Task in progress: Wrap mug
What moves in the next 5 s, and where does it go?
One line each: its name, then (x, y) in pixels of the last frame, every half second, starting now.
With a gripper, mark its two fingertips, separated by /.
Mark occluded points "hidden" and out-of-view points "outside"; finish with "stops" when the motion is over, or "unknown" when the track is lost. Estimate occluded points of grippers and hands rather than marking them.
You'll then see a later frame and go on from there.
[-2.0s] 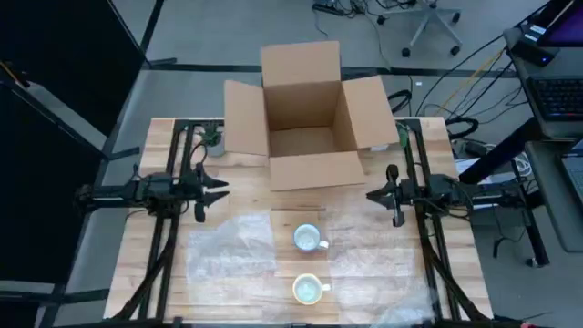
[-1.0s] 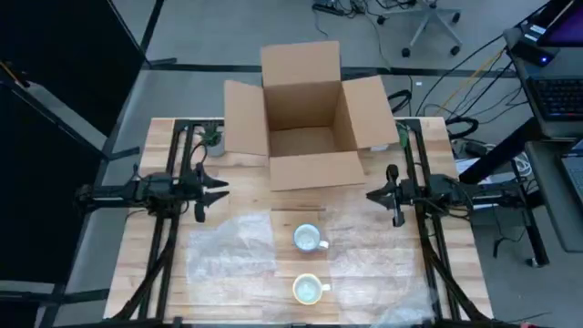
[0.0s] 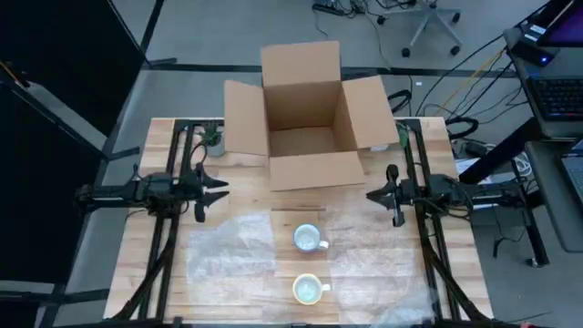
right gripper: (366, 194)/(366, 197) (366, 192)/(366, 195) (365, 191)/(365, 194) (363, 192)/(364, 195) (359, 206)/(360, 211) (334, 223)/(337, 234) (315, 241)/(320, 250) (314, 243)/(318, 249) (342, 242)/(346, 247) (377, 241)/(381, 245) (374, 239)/(377, 244)

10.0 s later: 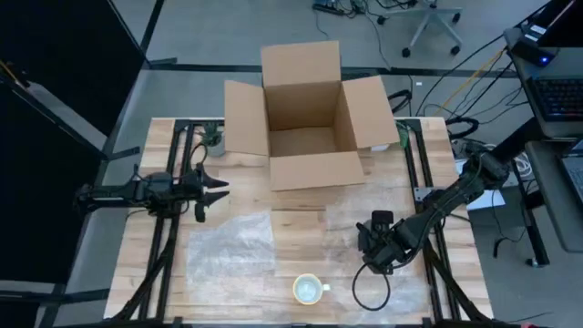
right gripper: (373, 239)/(378, 246) (371, 238)/(378, 251) (376, 269)/(377, 282) (376, 308)/(383, 323) (387, 316)/(394, 326) (390, 316)/(396, 326) (388, 309)/(394, 321) (385, 286)/(392, 297) (367, 242)/(373, 251) (371, 239)/(375, 245) (373, 236)/(377, 241)

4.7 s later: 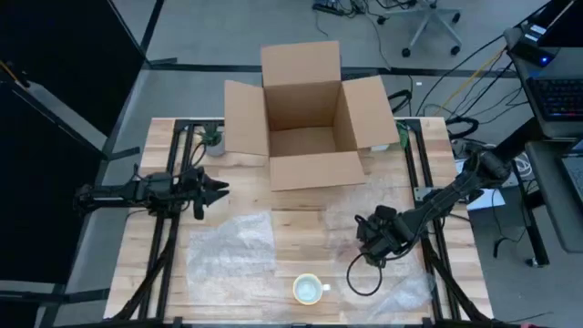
right gripper: (373, 238)/(376, 242) (374, 236)/(378, 240) (380, 239)/(383, 243) (389, 254)/(392, 259) (382, 254)/(386, 259) (379, 253)/(382, 258) (377, 252)/(383, 259) (375, 249)/(383, 261) (377, 252)/(384, 264) (385, 267)/(388, 279) (386, 285)/(391, 296)

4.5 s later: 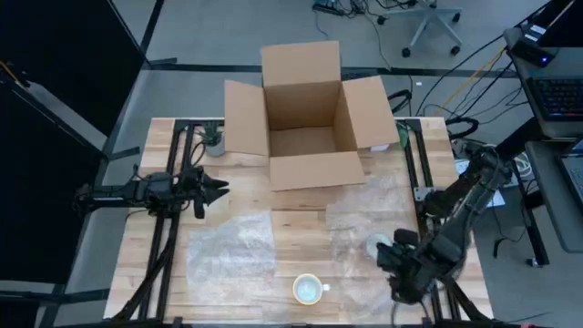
clear bubble wrap sheet: (377, 249) (377, 249) (377, 249) (377, 249) (377, 247) (378, 240) (377, 231) stops
left gripper: (230, 183)/(230, 190) (229, 183)/(230, 190) (229, 182)/(230, 190) (229, 182)/(230, 189) (229, 181)/(230, 189) (229, 181)/(230, 189) (227, 182)/(227, 189) (228, 182)/(226, 189) (241, 192)/(240, 200) (265, 217)/(264, 227) (289, 243)/(288, 254)
right gripper: (385, 267)/(388, 279) (386, 285)/(391, 296) (387, 303)/(394, 314) (390, 314)/(396, 322) (394, 308)/(396, 311) (391, 279)/(394, 283) (379, 244)/(382, 247) (370, 227)/(373, 231) (367, 223)/(369, 226) stops

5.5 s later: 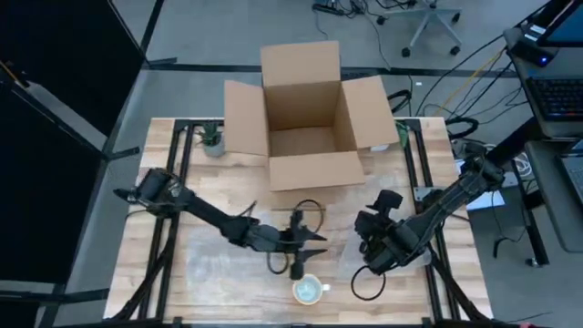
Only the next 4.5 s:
left gripper: (328, 240)/(328, 251) (341, 236)/(342, 246) (341, 235)/(342, 246) (343, 229)/(344, 240) (345, 230)/(346, 241) (346, 231)/(346, 242) (346, 231)/(346, 242) (347, 233)/(347, 243) (345, 233)/(345, 244) (342, 232)/(342, 242)
right gripper: (364, 216)/(370, 227) (375, 223)/(373, 239) (382, 237)/(379, 253) (380, 239)/(376, 254) (379, 243)/(376, 258) (378, 248)/(375, 263) (377, 251)/(375, 265) (374, 254)/(375, 262) stops

